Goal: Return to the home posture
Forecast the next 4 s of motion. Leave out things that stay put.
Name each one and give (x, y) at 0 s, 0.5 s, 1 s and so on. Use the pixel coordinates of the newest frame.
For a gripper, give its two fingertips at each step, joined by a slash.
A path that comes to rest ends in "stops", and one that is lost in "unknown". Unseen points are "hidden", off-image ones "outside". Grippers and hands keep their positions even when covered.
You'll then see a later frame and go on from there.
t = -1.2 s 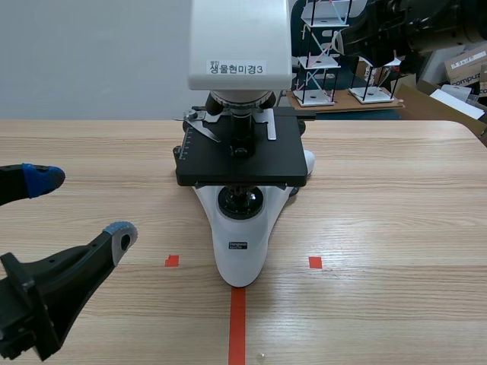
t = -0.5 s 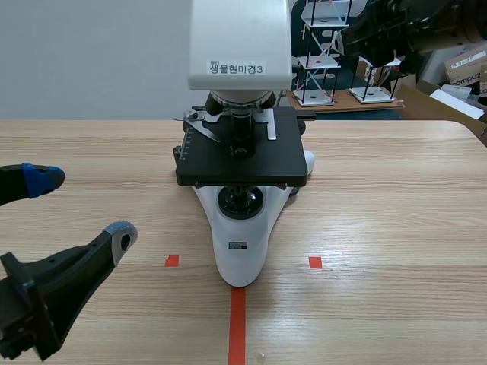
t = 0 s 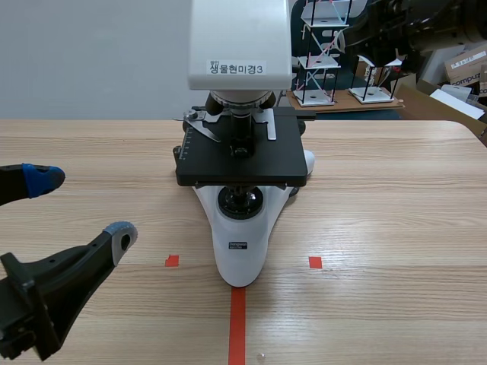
robot's right gripper: (346, 41)/(346, 41) (388, 78)/(423, 62) (415, 202)/(485, 147) (419, 227)/outside (404, 232)/outside stops

